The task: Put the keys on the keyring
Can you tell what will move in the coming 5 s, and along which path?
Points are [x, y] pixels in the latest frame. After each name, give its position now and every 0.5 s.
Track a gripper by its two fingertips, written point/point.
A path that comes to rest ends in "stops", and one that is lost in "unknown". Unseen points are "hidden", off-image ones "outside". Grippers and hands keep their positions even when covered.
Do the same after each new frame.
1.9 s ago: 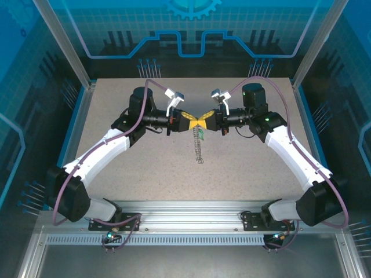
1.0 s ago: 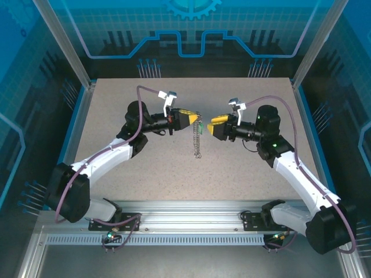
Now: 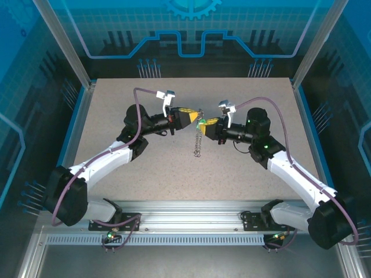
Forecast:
key with green tag: [201, 123] [195, 126] [194, 126] [198, 124] [197, 123] [197, 124] [197, 125] [198, 124] [199, 129] stops
robot's left gripper: [197, 113]/[197, 114] [196, 114]/[196, 114] [196, 113]/[196, 113] [195, 113]/[195, 113] [195, 112]/[195, 113] [195, 112]/[195, 113] [195, 112]/[195, 112] [190, 111]/[193, 117] [192, 115]/[195, 121] [194, 117]/[196, 123] [197, 117]/[198, 121]
robot's right gripper: [200, 126]/[202, 125] [193, 129]/[193, 128] [192, 129]/[194, 127] [207, 126]/[210, 122] [203, 117]/[206, 115] [199, 114]/[201, 111] [199, 113]/[199, 113] [201, 111]/[201, 111] [201, 118]/[201, 117] stops

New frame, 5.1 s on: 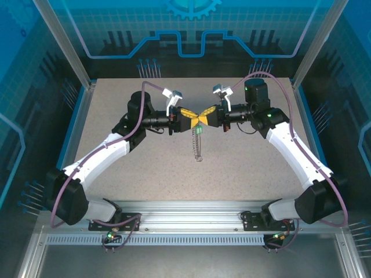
key with green tag: [198, 130] [199, 131] [201, 131] [203, 131] [203, 131] [202, 130] [204, 129] [205, 128] [205, 126] [205, 124] [204, 122]
robot's right gripper: [200, 118]/[200, 118] [200, 118]/[200, 118] [204, 119]/[206, 113] [213, 129]/[218, 124] [207, 135]/[211, 129] [200, 137]/[204, 131] [200, 134]/[200, 134] [204, 131]/[204, 131] [203, 130]/[203, 129] [205, 126]/[205, 125] [203, 125]/[203, 125]

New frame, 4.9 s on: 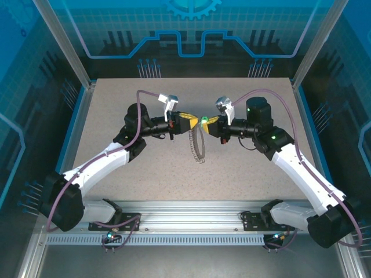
metal plate with keyrings: [197, 140] [197, 136] [199, 137] [198, 139] [199, 137] [199, 137] [199, 137] [199, 138] [200, 135] [196, 120] [197, 114]
key with green tag: [204, 122] [204, 122] [206, 123] [202, 123] [204, 122] [205, 122] [205, 122] [205, 121] [207, 118] [202, 105] [199, 113]
robot's left gripper: [197, 120]/[197, 120] [197, 120]/[197, 121] [198, 121]/[198, 121] [198, 121]/[198, 121] [198, 121]/[198, 121] [198, 121]/[198, 122] [198, 121]/[198, 122] [198, 121]/[198, 121] [194, 117]/[197, 122] [178, 112]/[184, 117] [172, 112]/[179, 116]
robot's right gripper: [203, 125]/[204, 125] [204, 126]/[204, 125] [207, 126]/[207, 126] [201, 128]/[201, 128] [206, 125]/[206, 124] [206, 126]/[206, 125] [203, 127]/[204, 127] [207, 124]/[207, 124] [209, 121]/[209, 121] [204, 111]/[204, 111] [198, 113]/[198, 113]

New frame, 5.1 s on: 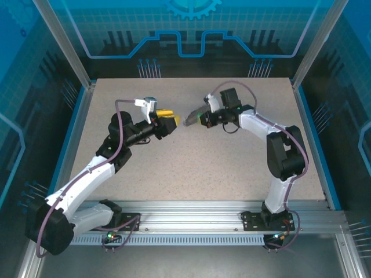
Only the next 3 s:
metal plate with keyrings: [198, 115] [197, 126] [192, 134] stops
key with green tag: [199, 118] [205, 135] [198, 148] [189, 158] stops
robot's left gripper: [172, 112]/[179, 117] [172, 114]/[179, 119] [172, 115]/[179, 119] [167, 114]/[180, 121] [130, 110]/[151, 114] [121, 132]/[140, 132] [123, 127]/[142, 127]
robot's right gripper: [200, 121]/[200, 120] [205, 137]/[205, 137] [198, 146]/[204, 145] [214, 131]/[228, 130] [237, 120]/[257, 123] [246, 134]/[266, 135] [241, 131]/[261, 129]

